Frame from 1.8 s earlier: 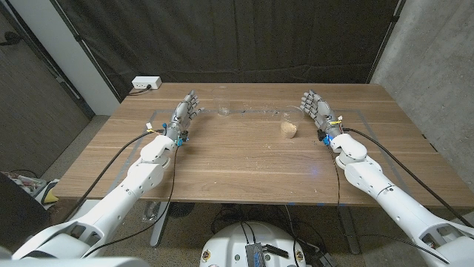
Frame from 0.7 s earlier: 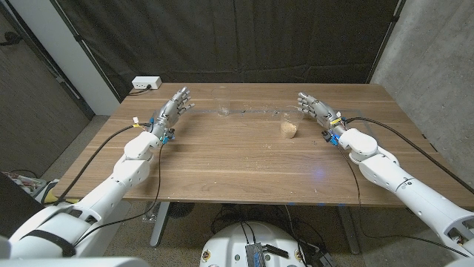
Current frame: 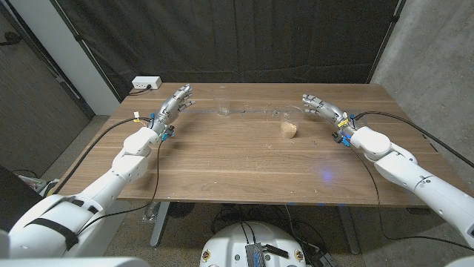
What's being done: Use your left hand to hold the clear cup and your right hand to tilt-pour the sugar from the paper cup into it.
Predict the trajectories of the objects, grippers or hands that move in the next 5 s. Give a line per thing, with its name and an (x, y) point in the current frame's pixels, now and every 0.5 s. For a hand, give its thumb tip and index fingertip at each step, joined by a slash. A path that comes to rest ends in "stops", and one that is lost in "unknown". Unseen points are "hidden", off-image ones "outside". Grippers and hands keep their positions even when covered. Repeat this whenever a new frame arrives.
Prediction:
left hand: (195, 102)/(189, 85) (197, 102)/(192, 84) (199, 102)/(194, 84) (201, 102)/(196, 85) (201, 104)/(197, 85) (203, 102)/(198, 84) (203, 102)/(199, 84) (203, 103)/(198, 85) (200, 104)/(195, 86) stops
right hand: (305, 111)/(304, 95) (314, 108)/(316, 101) (322, 113)/(325, 104) (324, 123)/(330, 107) (324, 133)/(329, 111) (319, 136)/(324, 113) (313, 137)/(318, 115) (306, 135)/(310, 115) (298, 133)/(303, 113) (291, 130)/(297, 110) (287, 127)/(294, 109)

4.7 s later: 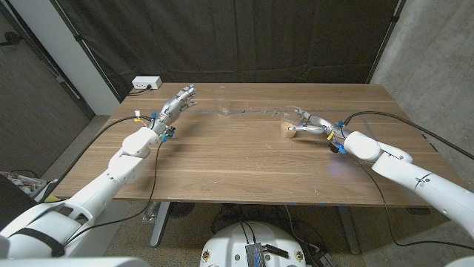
wide clear plastic cup: (290, 122) (289, 121) (288, 121) (287, 121) (287, 120) (286, 119) (286, 118) (289, 114) (293, 109) (295, 106) (295, 105)
light brown sugar: (288, 130) (288, 130) (287, 129) (287, 129) (286, 128) (286, 128) (286, 127) (288, 123) (291, 119) (294, 116) (294, 115)
left hand: (197, 103)/(193, 85) (196, 103)/(192, 85) (195, 103)/(191, 85) (194, 102)/(190, 85) (194, 101)/(191, 84) (195, 101)/(192, 84) (196, 102)/(193, 84) (196, 103)/(193, 85) (195, 101)/(191, 86) (192, 95)/(187, 86) (191, 101)/(181, 88)
right hand: (289, 128)/(295, 109) (285, 126)/(293, 108) (282, 123)/(291, 108) (278, 121)/(289, 107) (278, 119)/(289, 106) (278, 118)/(289, 105) (279, 117)/(289, 104) (282, 113)/(291, 100) (285, 108)/(292, 94) (287, 105)/(294, 91) (287, 104)/(293, 89)

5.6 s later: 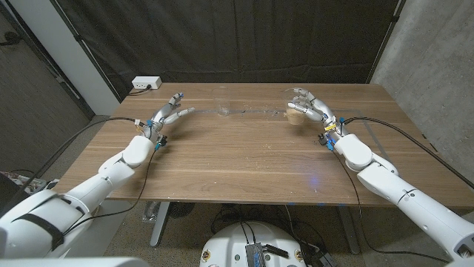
left hand: (194, 109)/(182, 93) (197, 111)/(183, 97) (201, 107)/(188, 94) (207, 104)/(193, 92) (213, 103)/(200, 92) (219, 103)/(206, 92) (223, 104)/(212, 93) (227, 104)/(217, 94) (226, 106)/(216, 96) stops

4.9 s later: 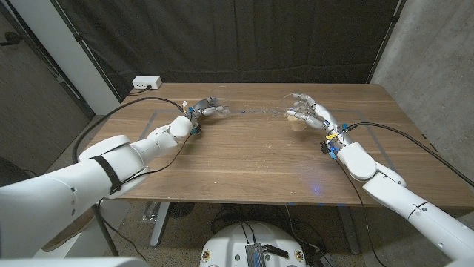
wide clear plastic cup: (295, 111) (297, 111) (298, 111) (300, 112) (301, 114) (302, 115) (302, 112) (301, 106) (300, 99) (300, 92) (301, 84)
narrow clear plastic cup: (221, 101) (222, 101) (223, 101) (227, 101) (230, 100) (232, 100) (233, 98) (230, 95) (225, 95) (224, 96) (228, 99)
light brown sugar: (297, 122) (298, 122) (300, 122) (302, 123) (303, 125) (304, 126) (304, 123) (303, 117) (302, 110) (302, 103) (304, 95)
left hand: (226, 108)/(216, 99) (227, 107)/(218, 97) (229, 106)/(221, 95) (232, 104)/(225, 94) (233, 103)/(228, 93) (235, 103)/(231, 94) (237, 101)/(232, 92) (237, 98)/(229, 89) (232, 97)/(223, 88) (230, 99)/(222, 89) (233, 102)/(226, 92)
right hand: (287, 112)/(293, 95) (289, 112)/(295, 95) (290, 111)/(296, 95) (292, 112)/(297, 96) (294, 115)/(299, 98) (295, 116)/(299, 100) (295, 113)/(300, 97) (294, 105)/(299, 90) (294, 98)/(297, 84) (294, 90)/(297, 78) (295, 82)/(297, 70)

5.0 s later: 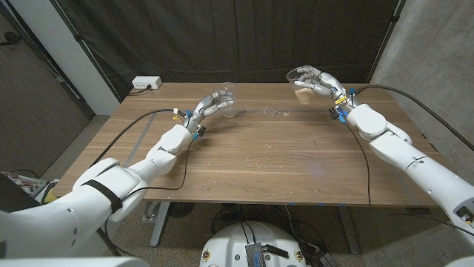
wide clear plastic cup: (301, 84) (300, 76) (296, 72) (294, 65) (290, 58) (284, 57) (278, 61) (273, 65) (269, 70) (268, 75) (268, 77)
narrow clear plastic cup: (228, 99) (231, 102) (234, 104) (235, 105) (237, 106) (239, 107) (241, 106) (243, 106) stops
light brown sugar: (304, 95) (304, 88) (301, 84) (300, 77) (297, 70) (292, 67) (287, 71) (283, 74) (279, 78) (278, 81) (277, 83)
left hand: (233, 102)/(226, 92) (236, 105)/(230, 95) (239, 107)/(233, 96) (241, 108)/(234, 98) (242, 109)/(235, 99) (244, 109)/(237, 99) (246, 109)/(239, 99) (248, 110)/(241, 99) stops
right hand: (295, 82)/(297, 70) (293, 76)/(294, 64) (287, 71)/(289, 60) (285, 65)/(285, 54) (280, 59)/(280, 48) (274, 59)/(274, 48) (269, 65)/(268, 52) (264, 70)/(263, 56) (260, 76)/(260, 60) (258, 82)/(257, 65) (258, 85)/(256, 68)

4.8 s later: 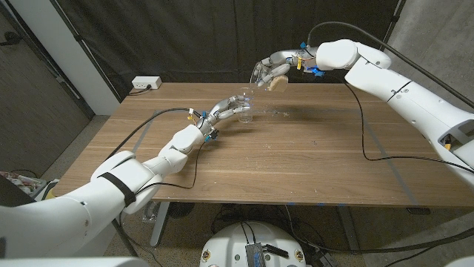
light brown sugar: (278, 83) (277, 82) (277, 81) (276, 81) (276, 81) (276, 81) (269, 86) (263, 93) (253, 105) (250, 114) (250, 116)
right hand: (258, 85)/(256, 67) (258, 86)/(255, 69) (257, 87)/(255, 70) (257, 89)/(254, 72) (258, 92)/(254, 74) (258, 94)/(253, 77) (259, 95)/(253, 79) (259, 95)/(253, 79) (260, 95)/(253, 79) (260, 95)/(252, 79) (261, 90)/(252, 74)

